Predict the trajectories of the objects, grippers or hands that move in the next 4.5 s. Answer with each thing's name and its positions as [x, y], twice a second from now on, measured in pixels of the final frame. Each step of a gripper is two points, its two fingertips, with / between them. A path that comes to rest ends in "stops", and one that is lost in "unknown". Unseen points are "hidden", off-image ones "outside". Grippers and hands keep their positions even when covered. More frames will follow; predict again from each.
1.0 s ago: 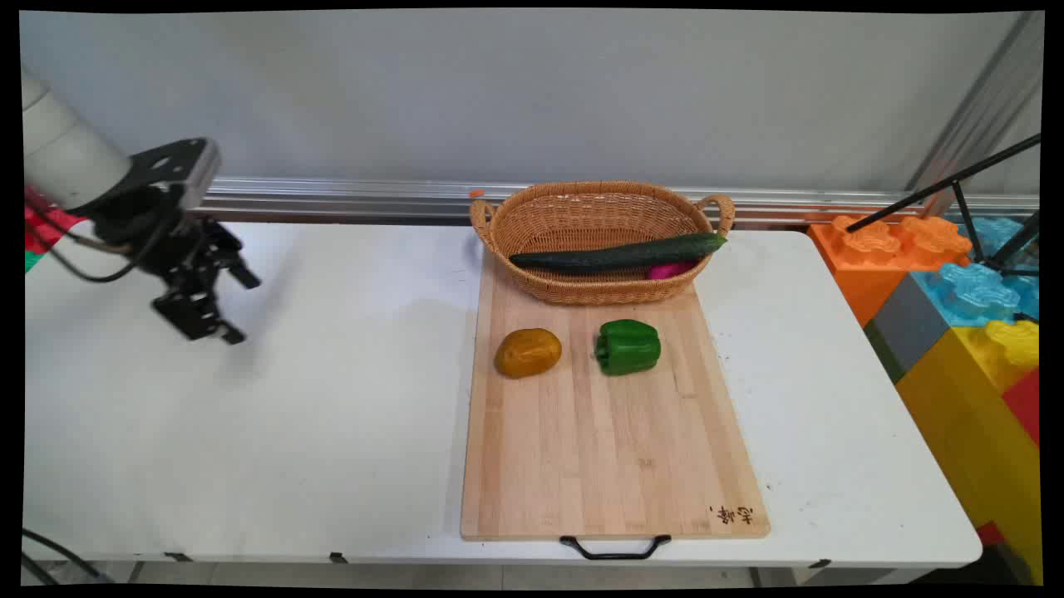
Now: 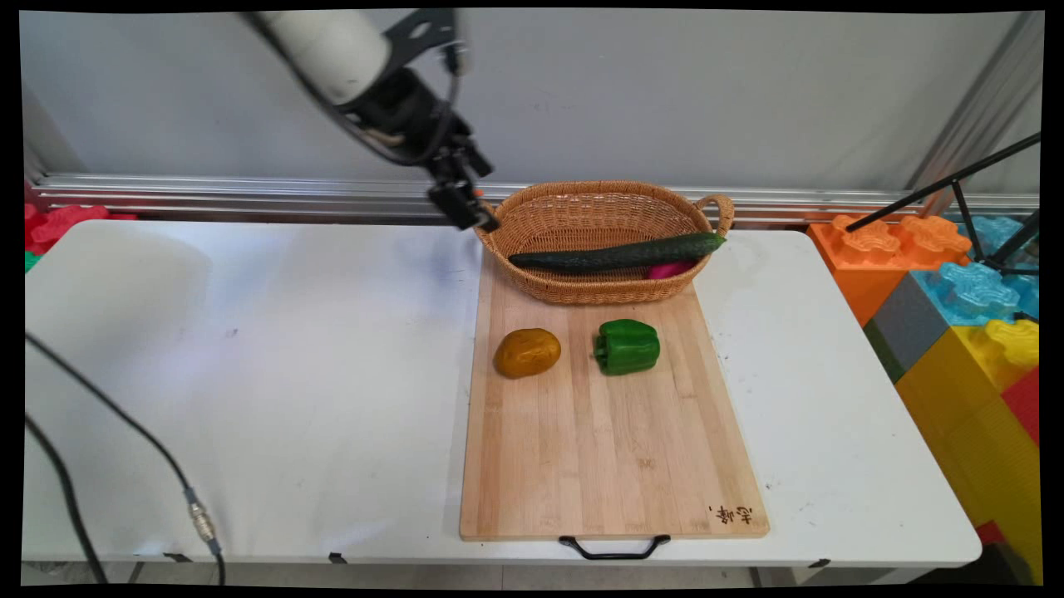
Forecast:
long green cucumber: [619, 256] [619, 256] [619, 256] [619, 256] [620, 252] [627, 241] [650, 199] [660, 235] [653, 329] [630, 392]
robot gripper: [487, 171]/[492, 226] [554, 181]/[562, 234] [582, 211]/[589, 256] [599, 234]/[606, 269] [608, 246]/[614, 267] [616, 234]/[623, 256] [633, 194]/[639, 219] [638, 231]/[646, 259] [627, 326]/[633, 357] [609, 385]/[613, 417]

